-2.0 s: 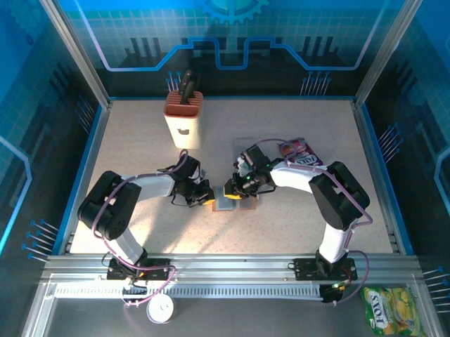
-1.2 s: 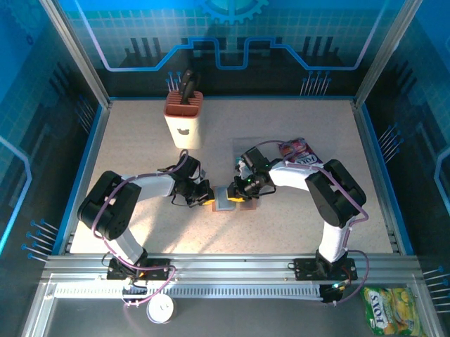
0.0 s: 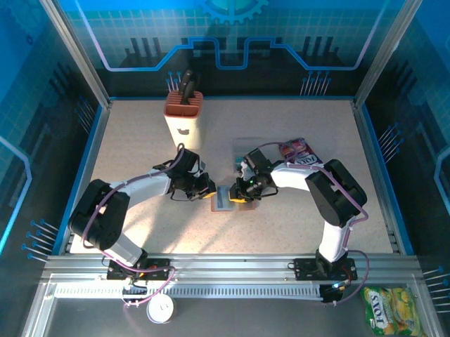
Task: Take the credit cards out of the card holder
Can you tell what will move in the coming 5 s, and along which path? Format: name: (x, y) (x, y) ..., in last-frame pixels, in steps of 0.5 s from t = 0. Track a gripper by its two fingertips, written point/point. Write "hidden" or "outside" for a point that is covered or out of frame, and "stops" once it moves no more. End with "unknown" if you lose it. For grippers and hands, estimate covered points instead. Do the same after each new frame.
robot's left gripper: (214, 193)/(216, 192) (219, 195)/(223, 193) (221, 196)/(225, 193) (220, 196)/(224, 193) (220, 196)/(224, 194) (225, 192)/(229, 190) (234, 193)/(237, 192) (238, 193)/(244, 190) (241, 190)/(248, 186) (227, 187)/(235, 183) (213, 191)/(219, 187)
robot's right gripper: (231, 199)/(235, 200) (231, 199)/(234, 200) (230, 198)/(234, 200) (230, 198)/(234, 200) (229, 198)/(233, 200) (231, 194)/(235, 196) (246, 186)/(250, 188) (251, 187)/(255, 189) (252, 188)/(256, 190) (246, 188)/(251, 190) (231, 191)/(236, 193)

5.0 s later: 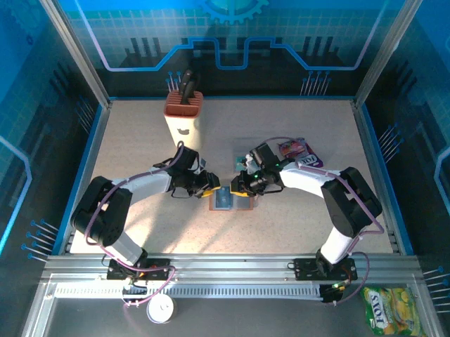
robot's left gripper: (213, 191)/(220, 187) (217, 193)/(219, 191) (216, 197)/(217, 197) (216, 199)/(216, 199) (216, 199)/(216, 199) (215, 199)/(216, 199) (216, 196)/(217, 195) (221, 194)/(222, 193) (220, 197)/(221, 197) stops

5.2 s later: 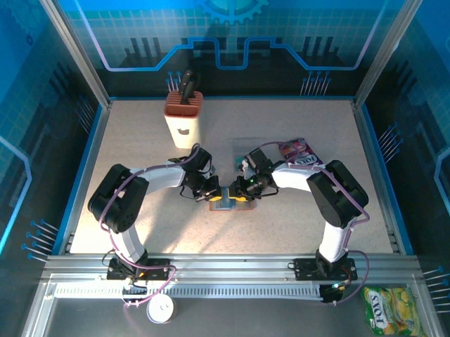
blue credit card: (228, 198) (228, 198) (229, 197) (233, 196) (240, 191) (246, 178) (254, 165) (255, 157) (252, 154) stops
robot's right gripper: (230, 197)/(236, 198) (230, 197)/(234, 198) (232, 197)/(233, 197) (237, 194)/(238, 195) (242, 190)/(242, 191) (251, 177)/(251, 177) (259, 169)/(259, 168) (255, 156)/(255, 155) (250, 146)/(250, 145) (250, 148)/(250, 148) (251, 153)/(251, 153)

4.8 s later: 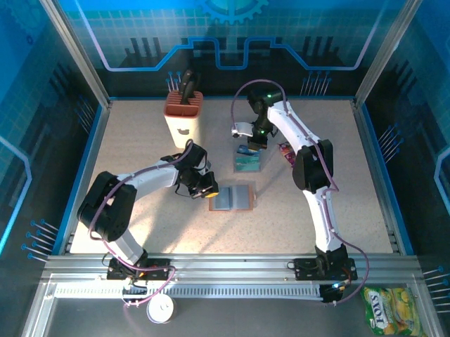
robot's left gripper: (216, 194)/(217, 193) (215, 195)/(216, 195) (215, 196)/(216, 196) (215, 196)/(216, 196) (215, 196)/(216, 196) (215, 196)/(216, 196) (215, 196)/(216, 195) (215, 194)/(216, 193) (212, 199)/(213, 199) (211, 200)/(211, 199) (210, 201)/(210, 201)
robot's right gripper: (251, 150)/(251, 150) (250, 155)/(250, 155) (247, 159)/(247, 157) (249, 154)/(249, 150) (250, 145)/(251, 140) (250, 150)/(251, 142) (249, 146)/(251, 138) (238, 160)/(243, 155) (226, 180)/(230, 180) (222, 189)/(224, 189) (219, 193)/(225, 194)

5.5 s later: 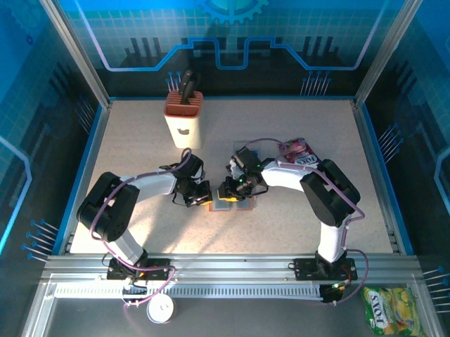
robot's left gripper: (210, 201)/(210, 201) (210, 201)/(210, 201) (209, 202)/(209, 202) (213, 197)/(216, 196) (215, 197)/(220, 195) (219, 197)/(222, 195) (221, 197)/(223, 195) (218, 198)/(222, 195) (219, 199)/(224, 196) (225, 196)/(228, 194) (230, 193)/(233, 192)
robot's right gripper: (220, 198)/(226, 199) (223, 199)/(229, 200) (226, 200)/(232, 201) (227, 200)/(232, 202) (226, 199)/(231, 201) (227, 199)/(232, 201) (229, 200)/(232, 202) (230, 201)/(232, 202) (231, 201)/(233, 202) (231, 201)/(233, 202) (240, 187)/(243, 188)

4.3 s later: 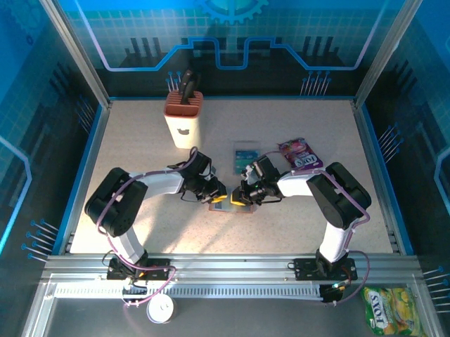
robot's left gripper: (223, 198)/(226, 196) (228, 194)/(231, 192) (236, 194)/(239, 192) (242, 193)/(249, 190) (241, 189)/(248, 185) (235, 183)/(242, 179) (225, 184)/(232, 179) (218, 193)/(225, 188) (217, 193)/(223, 189) (218, 194)/(222, 191) (219, 195)/(219, 195)
robot's right gripper: (231, 201)/(233, 202) (234, 193)/(237, 194) (247, 185)/(251, 187) (252, 194)/(259, 196) (256, 196)/(263, 198) (257, 196)/(263, 198) (255, 198)/(257, 199) (258, 193)/(259, 193) (260, 193)/(261, 194) (260, 189)/(264, 190) (245, 184)/(248, 185)

